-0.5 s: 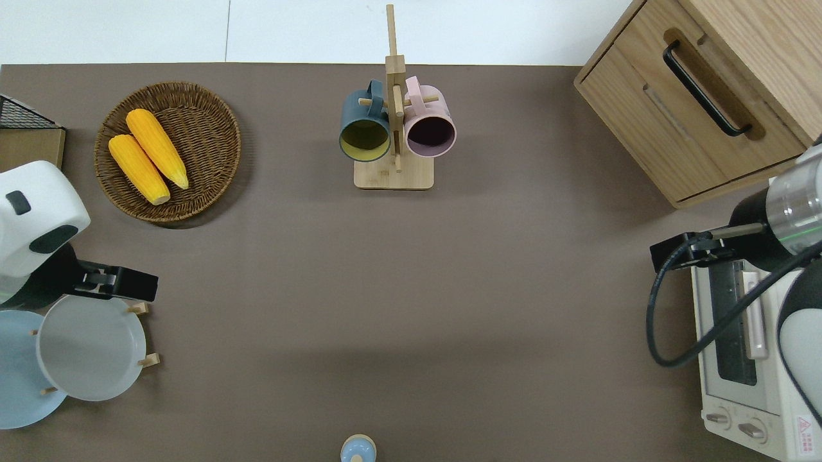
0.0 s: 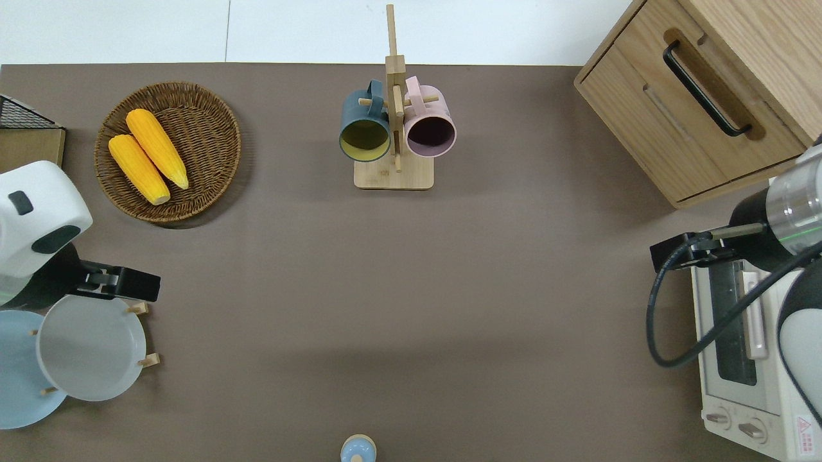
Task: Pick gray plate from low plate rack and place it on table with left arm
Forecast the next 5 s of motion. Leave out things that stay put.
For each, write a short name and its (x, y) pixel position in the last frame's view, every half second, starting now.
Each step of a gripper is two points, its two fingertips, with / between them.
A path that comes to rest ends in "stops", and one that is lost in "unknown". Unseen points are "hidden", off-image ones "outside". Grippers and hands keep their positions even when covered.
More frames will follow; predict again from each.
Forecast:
gray plate: (91, 345) (91, 345) (91, 345) (91, 345) (91, 345) (91, 345) (91, 345) (93, 344) (87, 346) (58, 353) (95, 350)
left gripper: (158, 290)/(154, 285) (131, 295)/(128, 290) (104, 301)/(101, 296) (76, 311)/(74, 307) (81, 320)/(79, 317) (86, 326)/(82, 324) (90, 331)/(84, 331) (82, 332)/(80, 332) (75, 333)/(74, 333) (43, 336)/(43, 337) (78, 334)/(77, 335)

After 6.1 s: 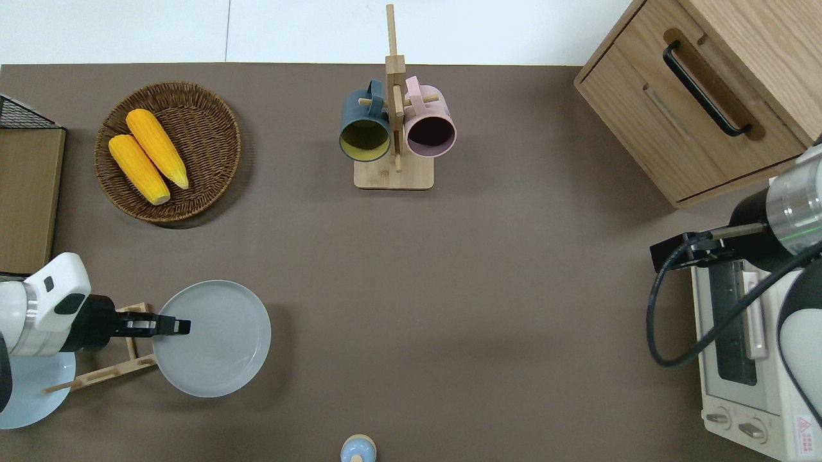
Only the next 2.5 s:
gray plate: (211, 339) (237, 343) (250, 343) (258, 342) stops
left gripper: (189, 327)/(186, 327) (217, 331)/(213, 330) (225, 331)/(221, 330) (224, 329)/(220, 328) (204, 319)/(201, 317) (154, 294)/(150, 292)

